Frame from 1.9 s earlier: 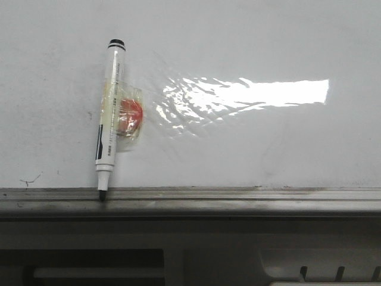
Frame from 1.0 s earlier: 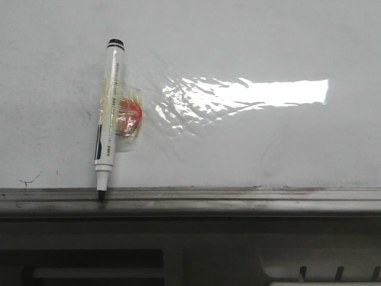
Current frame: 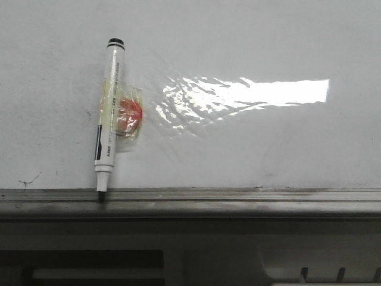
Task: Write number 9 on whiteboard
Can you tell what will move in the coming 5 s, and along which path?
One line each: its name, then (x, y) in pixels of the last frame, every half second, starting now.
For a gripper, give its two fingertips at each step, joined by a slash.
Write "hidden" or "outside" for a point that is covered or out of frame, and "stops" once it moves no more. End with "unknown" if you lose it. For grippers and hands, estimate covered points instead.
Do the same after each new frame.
white marker with taped red magnet: (115, 115) (115, 115) (117, 109) (124, 77) (134, 69) (152, 90) (174, 100) (175, 102) (274, 54) (332, 13) (307, 3)
left gripper: outside outside (102, 110)/(61, 130) (120, 120)/(95, 125) (128, 162)/(114, 153) (132, 221)/(118, 201) (149, 229)/(135, 202) (151, 226)/(138, 200) outside outside outside
right gripper: outside outside outside outside outside outside (208, 15)/(239, 13) (102, 45)/(140, 49) outside outside outside

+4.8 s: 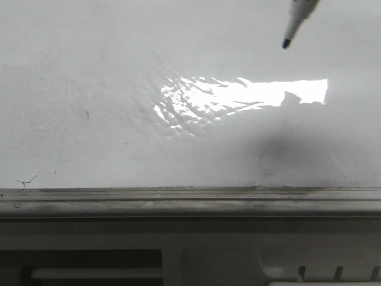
white marker with taped red magnet: (316, 0) (294, 7) (272, 14) (287, 21) (302, 49) (287, 97) (246, 60) (220, 49) (207, 60) (195, 90) (148, 128)
left gripper: outside outside outside outside outside outside (170, 106)/(95, 71) (197, 115)/(133, 89) (226, 135)/(177, 116) (206, 168)/(167, 143) (160, 206)/(131, 185)
right gripper: outside outside outside (246, 2)/(257, 1) outside (263, 79)/(274, 79) outside outside (124, 11)/(158, 11) (100, 26)/(142, 26) outside

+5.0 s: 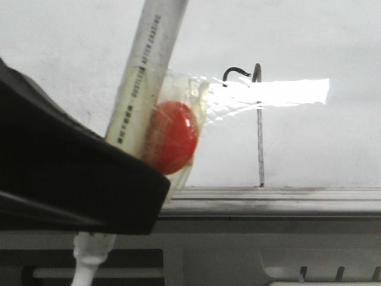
white marker with taped red magnet: (148, 128) (138, 109) (128, 89) (131, 92) (133, 95) (133, 95) (133, 95) (134, 95) (135, 95) (135, 95) (130, 96)
left gripper: (160, 206)/(131, 185) (153, 162)/(127, 152) (146, 119)/(123, 120) (160, 106)/(122, 118) (112, 41)/(54, 66) outside outside outside outside outside outside

